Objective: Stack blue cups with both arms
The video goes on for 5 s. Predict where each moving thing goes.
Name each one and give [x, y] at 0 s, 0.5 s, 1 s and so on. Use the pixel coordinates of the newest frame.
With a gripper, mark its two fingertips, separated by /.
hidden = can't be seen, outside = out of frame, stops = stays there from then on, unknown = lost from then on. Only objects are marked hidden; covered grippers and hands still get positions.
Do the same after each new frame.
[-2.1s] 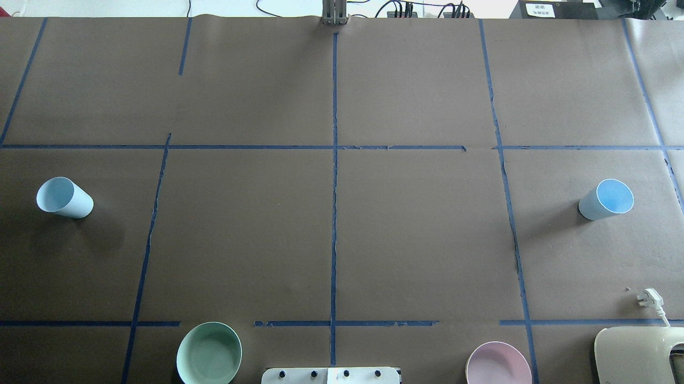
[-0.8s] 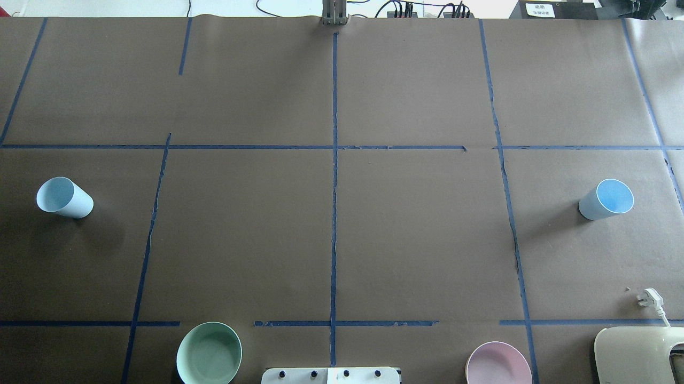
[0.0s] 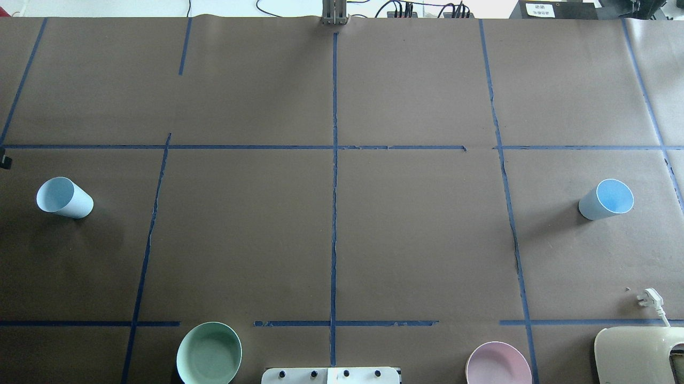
pale blue cup: [65, 198] [65, 198] [65, 198] [63, 199] [92, 188] [187, 156] [242, 158] [279, 173] [317, 187] [328, 192] [328, 192]
robot's left gripper: outside/[6, 163] [10, 187]/[51, 187] [29, 200]/[61, 201] [50, 203]/[57, 203] [77, 196]/[78, 196] [175, 154]/[176, 154] [281, 171]/[282, 171] [321, 192]/[323, 192] [313, 195]/[319, 195] [283, 184]/[318, 186] [187, 151]/[229, 159]

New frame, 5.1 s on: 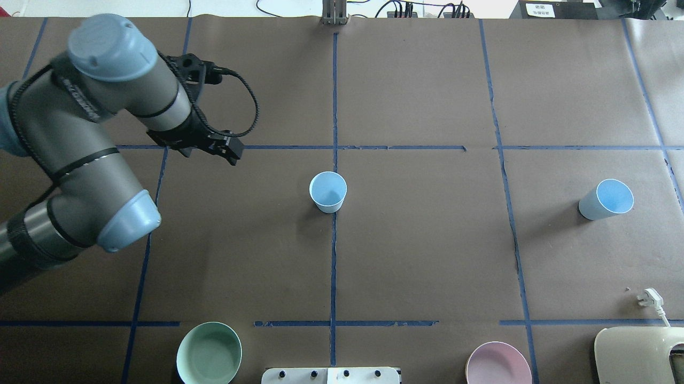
blue cup: [606, 199] [606, 199] [606, 199] [606, 199] [606, 199] [606, 199] [606, 199] [602, 195] [539, 167] [462, 134] [392, 144]
robot's left gripper: [152, 143]/[194, 152] outside/[4, 141] outside outside outside outside outside outside outside stops
robot's right gripper: outside outside outside [646, 184]/outside [624, 193]/[661, 189] [611, 197]/[647, 193] [606, 203]/[630, 200] [611, 198]/[612, 198] [575, 167]/[577, 167] [481, 137]/[483, 137] [379, 152]/[381, 153]

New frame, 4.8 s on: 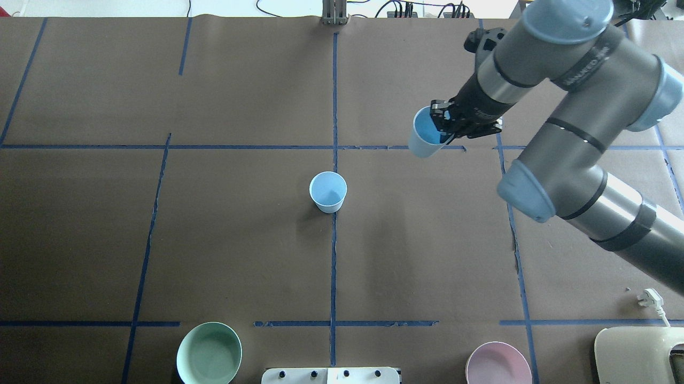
blue cup: [428, 132] [331, 166] [324, 179] [325, 182] [327, 185] stops
robot's right gripper: [408, 145]/[409, 146] [346, 174]/[348, 175] [341, 187]/[343, 187] [331, 180]/[356, 188] [367, 134]/[410, 144] [510, 96]/[551, 97] [652, 124]/outside outside outside stops

